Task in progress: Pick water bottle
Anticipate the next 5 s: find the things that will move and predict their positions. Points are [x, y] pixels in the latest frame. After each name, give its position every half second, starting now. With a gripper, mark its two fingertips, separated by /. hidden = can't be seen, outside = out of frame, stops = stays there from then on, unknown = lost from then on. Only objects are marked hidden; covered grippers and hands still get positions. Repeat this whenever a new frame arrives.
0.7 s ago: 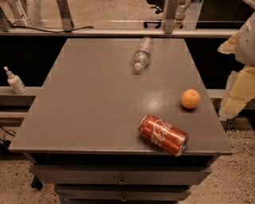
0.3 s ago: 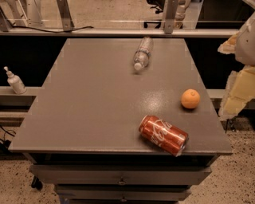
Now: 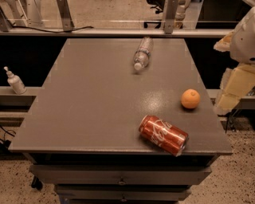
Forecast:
robot gripper: [214, 47]/[218, 112] [196, 40]/[200, 98] [180, 32]/[185, 86] [175, 28]/[179, 81] [173, 26]/[176, 76] [173, 25]/[175, 73] [171, 24]/[175, 70] [160, 21]/[172, 67] [148, 21]/[168, 64] [140, 22]/[167, 62] [140, 22]/[168, 62]

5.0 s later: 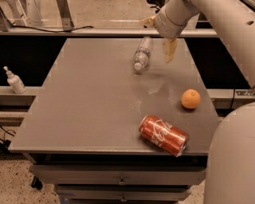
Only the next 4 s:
clear plastic water bottle: [143, 53] [143, 53] [143, 53] [143, 53] [143, 53] [146, 53] [145, 53] [141, 52] [137, 49]
robot gripper: [140, 22]/[168, 62] [134, 27]/[167, 62] [131, 31]/[167, 62] [130, 35]/[167, 62] [130, 38]/[168, 63] [135, 48]/[162, 65] [135, 51]/[154, 63] [132, 51]/[146, 61] [129, 47]/[143, 59]

